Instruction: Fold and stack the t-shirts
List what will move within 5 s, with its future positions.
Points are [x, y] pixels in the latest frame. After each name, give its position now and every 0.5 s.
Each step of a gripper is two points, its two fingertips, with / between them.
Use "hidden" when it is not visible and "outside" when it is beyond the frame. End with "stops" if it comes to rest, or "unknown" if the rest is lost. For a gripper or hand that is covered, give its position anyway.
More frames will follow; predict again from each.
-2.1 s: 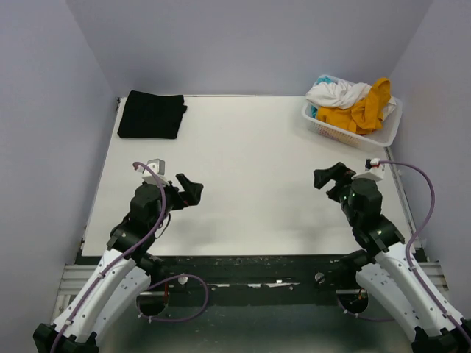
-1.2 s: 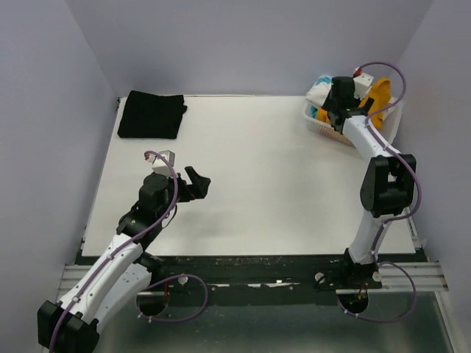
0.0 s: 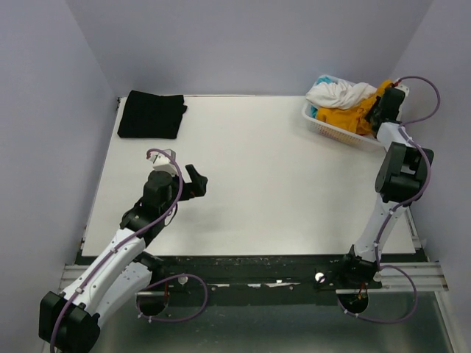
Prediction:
orange t-shirt: [358, 113] [379, 84] [386, 66] [307, 89] [276, 138] [284, 169] [284, 169] [286, 169] [277, 176] [271, 179] [270, 177]
robot's left gripper: [182, 181]/[206, 178] [181, 182]/[205, 178] [180, 180]/[203, 177] [181, 182]/[205, 178] [180, 190]/[202, 184] [204, 192]/[225, 188] [223, 185]/[245, 183] [241, 187]/[242, 187] [226, 191]/[226, 191] [221, 196]/[221, 196] [219, 194]/[220, 194]
robot's right gripper: [372, 114]/[372, 114] [411, 54]/[412, 54] outside [323, 33]/[323, 33] [301, 87]/[301, 88] [320, 144]/[339, 160] [318, 140]/[343, 148] [308, 145]/[332, 151] [303, 147]/[324, 153] [304, 155]/[321, 162] [314, 165]/[315, 166]

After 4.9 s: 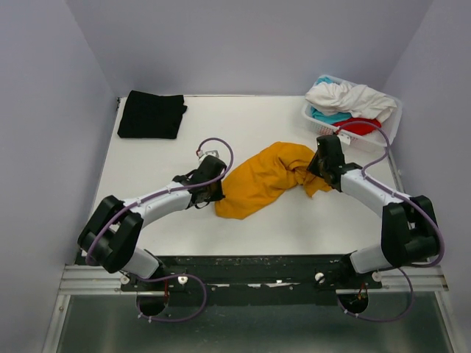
orange t-shirt: [269, 179] [270, 163] [267, 136] [276, 171] [249, 114] [243, 159] [247, 154] [247, 154] [247, 154] [246, 156] [244, 159]
robot's left gripper: [220, 195]/[221, 195] [206, 161]/[207, 161] [120, 137]/[121, 137] [147, 107]/[148, 107] [150, 112]/[151, 112] [171, 128]/[172, 128] [178, 123]/[201, 117] [201, 171]/[225, 167] [208, 190]/[225, 177] [215, 174]/[215, 174] [207, 173]/[208, 172]
robot's right gripper: [312, 166]/[317, 168] [340, 129]/[341, 130] [413, 84]/[414, 84] [368, 74]/[368, 74] [356, 101]/[357, 102] [329, 158]/[331, 158] [317, 152]/[338, 157] [323, 154]/[346, 166] [313, 165]/[335, 177] [312, 167]/[333, 179] [309, 175]/[324, 183]

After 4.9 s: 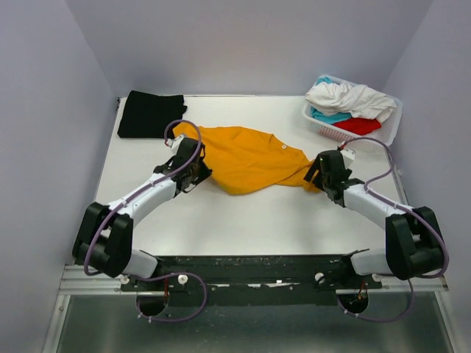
orange t-shirt: [244, 158] [241, 163] [252, 155] [253, 139] [250, 131] [248, 119] [246, 128] [244, 152] stops
robot's left gripper: [209, 172]/[209, 172] [198, 176]/[199, 176] [176, 128]/[176, 128] [142, 111]/[143, 110] [158, 66]/[158, 65] [146, 48]/[147, 48] [174, 160]/[176, 159] [170, 168]/[192, 158] [196, 177]/[216, 167] [193, 180]/[214, 171] [198, 177]/[217, 167]
robot's right gripper: [310, 175]/[328, 184] [321, 172]/[322, 172] [336, 125]/[338, 126] [375, 88]/[377, 88] [333, 75]/[335, 75] [332, 59]/[335, 59] [307, 166]/[318, 168] [303, 179]/[324, 188] [281, 181]/[300, 188] [285, 215]/[302, 223] [281, 186]/[299, 194]

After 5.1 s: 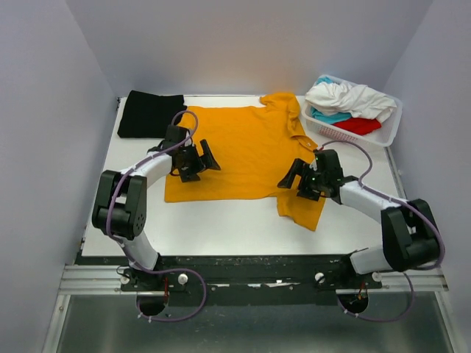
orange t-shirt: [246, 155] [246, 167] [246, 184] [247, 193] [248, 192] [251, 190] [252, 190] [262, 188] stops
robot's left gripper: [200, 178]/[219, 168] [202, 197]/[220, 186] [193, 229]/[212, 216] [195, 196]/[215, 185] [193, 193]/[211, 179] [190, 193]/[209, 180] [191, 184]/[210, 172] [190, 187]/[209, 175] [193, 173]/[212, 161] [203, 165]/[221, 152] [205, 144]/[223, 132]
robot's right gripper: [279, 185]/[297, 194] [286, 199]/[303, 209] [296, 224]/[314, 238] [279, 175]/[298, 185] [268, 151]/[289, 156] [307, 144]/[329, 150] [295, 163]/[318, 170] [305, 159]/[327, 166] [296, 163]/[316, 171] [285, 181]/[305, 188] [283, 184]/[302, 192]

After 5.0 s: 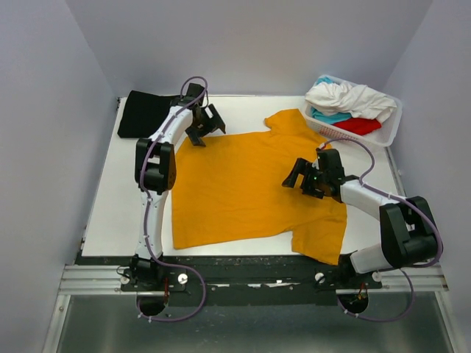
orange t-shirt: [262, 188] [261, 188] [261, 188] [263, 186] [256, 178] [251, 178] [249, 177] [249, 177] [249, 177] [248, 178] [247, 182]
robot's left gripper: [205, 145]/[223, 133] [204, 147]/[223, 136] [195, 204]/[219, 195] [194, 218]/[215, 206] [192, 199]/[213, 186] [167, 195]/[189, 183] [164, 232]/[184, 215] [172, 222]/[180, 214] [174, 215]/[175, 214] [166, 216]/[167, 216] [164, 214]/[164, 214]
robot's right gripper: [283, 184]/[302, 192] [274, 189]/[295, 193] [281, 191]/[304, 194] [236, 182]/[258, 182] [223, 166]/[244, 167] [239, 165]/[262, 165] [265, 179]/[289, 181] [268, 181]/[292, 183] [276, 189]/[300, 192] [285, 232]/[307, 234] [284, 249]/[303, 249]

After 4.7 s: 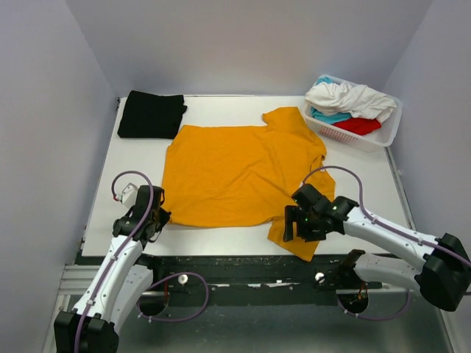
orange t-shirt: [247, 179] [246, 184] [245, 189] [245, 189] [246, 182] [246, 176] [245, 174] [244, 174] [245, 174] [249, 185] [253, 198]
robot's left gripper: [164, 216]/[164, 216] [163, 213]/[163, 213] [155, 217]/[155, 216] [156, 224]/[156, 223] [158, 209]/[159, 208] [155, 198]/[155, 198] [155, 194]/[155, 194] [146, 188]/[159, 166] [182, 191]/[198, 174] [197, 201]/[215, 186] [189, 230]/[210, 215]
robot's right gripper: [284, 239]/[305, 240] [289, 250]/[302, 250] [294, 255]/[294, 255] [293, 249]/[293, 249] [290, 210]/[290, 210] [292, 192]/[292, 192] [292, 181]/[292, 181] [278, 166]/[300, 165] [267, 182]/[290, 183] [276, 197]/[300, 200] [290, 217]/[313, 225]

